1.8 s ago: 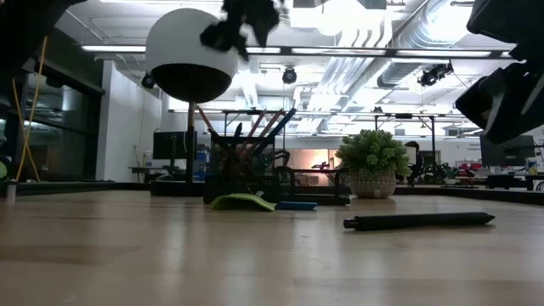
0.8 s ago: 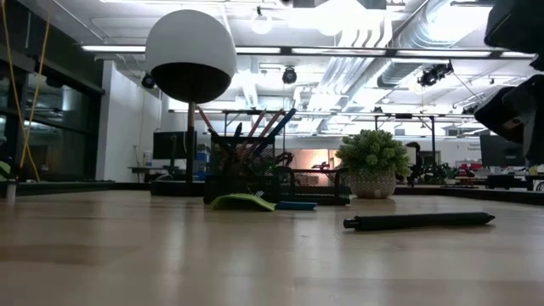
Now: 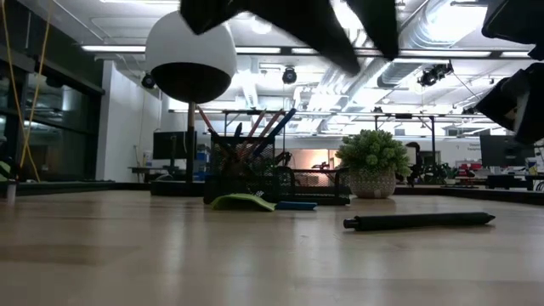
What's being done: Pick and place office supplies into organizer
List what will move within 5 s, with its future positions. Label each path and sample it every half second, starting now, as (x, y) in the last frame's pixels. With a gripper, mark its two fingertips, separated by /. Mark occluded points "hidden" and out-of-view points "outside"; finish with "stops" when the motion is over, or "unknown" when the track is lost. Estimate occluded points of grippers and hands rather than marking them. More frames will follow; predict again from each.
black pen: (419, 221) (419, 221) (419, 221) (419, 221) (419, 221) (419, 221) (419, 221) (427, 222) (434, 222) (466, 222) (405, 205)
robot's left gripper: (352, 34)/(382, 18) (335, 104)/(340, 103) (366, 81)/(366, 81) outside (331, 139)/(343, 130) (335, 114)/(361, 101) (351, 151)/(371, 146) (354, 184)/(382, 182) (353, 216)/(377, 217) (372, 228)/(375, 228) (343, 199)/(343, 199)
robot's right gripper: outside/(530, 141) outside/(519, 140) outside/(520, 147) (537, 128)/(512, 147) (509, 127)/(489, 145) (492, 126)/(475, 143) (488, 124)/(473, 141) stops

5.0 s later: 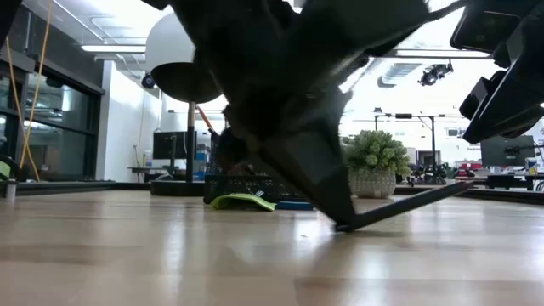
black pen: (405, 205) (386, 216) (378, 220) (379, 220) (386, 220) (376, 212) (352, 198) (328, 184) (288, 138) (242, 105) (217, 90)
robot's left gripper: (343, 199)/(343, 199) (312, 188)/(312, 188) (303, 156)/(303, 156) (309, 196)/(328, 193) (307, 229)/(324, 232) (329, 239)/(330, 239) (332, 225)/(332, 225) (275, 159)/(275, 159) (223, 73)/(223, 73) (183, 47)/(183, 47) (174, 42)/(174, 42)
robot's right gripper: (485, 122)/(470, 139) (486, 122)/(470, 139) (483, 122)/(468, 139) (477, 118)/(463, 135) (476, 117)/(462, 135) (475, 117)/(461, 134) (475, 117)/(461, 134) (478, 118)/(463, 135) (472, 120)/(458, 135) (469, 119)/(455, 134) (465, 114)/(452, 129)

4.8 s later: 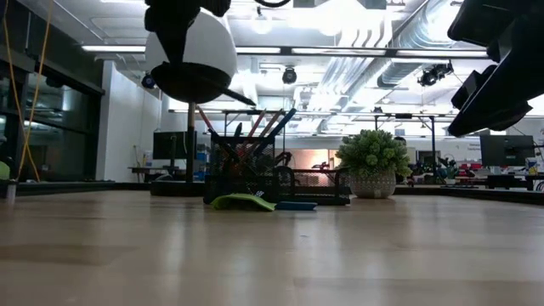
black pen: (214, 86) (221, 97) (228, 108) (228, 108) (226, 99) (219, 100) (207, 117) (209, 126) (214, 126) (230, 130) (239, 138)
robot's left gripper: (173, 52)/(173, 52) (189, 43)/(189, 43) (196, 74)/(196, 74) (196, 74)/(196, 74) (194, 61)/(194, 61) (198, 57)/(198, 57) (177, 73)/(177, 73) (180, 76)/(180, 76) (189, 81)/(189, 81) (205, 87)/(205, 87) (215, 96)/(218, 94)
robot's right gripper: (467, 117)/(454, 132) (462, 112)/(449, 128) (461, 111)/(449, 127) (461, 109)/(449, 126) (459, 110)/(447, 126) (457, 109)/(446, 126) (449, 108)/(440, 124) stops

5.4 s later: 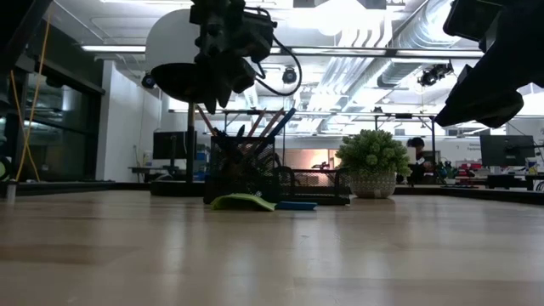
robot's left gripper: (211, 100)/(220, 94) (210, 53)/(215, 48) outside outside outside (81, 14)/(81, 14) (92, 10)/(92, 9) stops
robot's right gripper: (449, 105)/(439, 121) (454, 104)/(443, 121) (440, 60)/(420, 82) (282, 92)/(285, 95) (228, 147)/(237, 139) (205, 130)/(222, 131) (216, 146)/(224, 140) (228, 191)/(232, 171) (229, 197)/(235, 176) (232, 204)/(238, 183) (234, 212)/(236, 205)

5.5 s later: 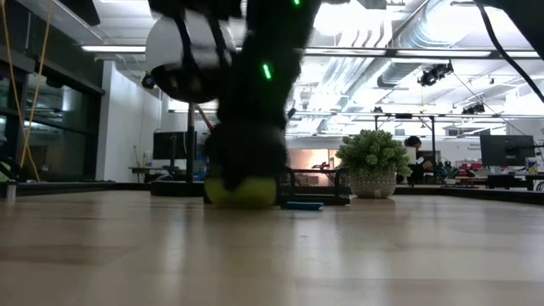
yellow-green sticky note pad: (241, 191) (266, 117) (293, 98) (302, 88) (323, 87) (315, 108) (322, 138) (317, 153) (312, 165) (303, 168) (300, 170)
robot's left gripper: (93, 5)/(93, 5) (84, 12)/(84, 12) (84, 13)/(84, 13) (56, 6)/(55, 6) (48, 6)/(48, 6) (58, 6)/(58, 5) (54, 5)/(54, 5) (54, 5)/(54, 5) (57, 3)/(57, 3) stops
robot's right gripper: (233, 190)/(233, 190) (253, 97)/(253, 97) (289, 78)/(289, 78) (295, 79)/(295, 79) (309, 66)/(309, 66) (315, 92)/(315, 92) (328, 122)/(328, 122) (325, 140)/(325, 140) (326, 149)/(326, 149) (313, 157)/(313, 157) (310, 159)/(310, 159)

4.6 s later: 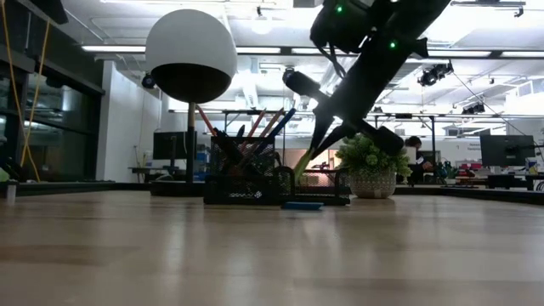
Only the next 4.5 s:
yellow-green sticky note pad: (301, 168) (300, 170) (301, 175) (302, 183) (304, 191) stops
robot's left gripper: (59, 3)/(59, 2) (59, 3)/(59, 2) (59, 3)/(59, 2) (60, 2)/(60, 2) (60, 2)/(60, 2) (60, 2)/(60, 2) outside outside stops
robot's right gripper: (310, 158)/(310, 158) (310, 159)/(310, 159) (305, 156)/(315, 163) (299, 151)/(316, 164) (298, 151)/(315, 162) (299, 137)/(318, 150) (292, 99)/(303, 109) (294, 170)/(301, 171) (295, 191)/(300, 190) (304, 204)/(309, 201)

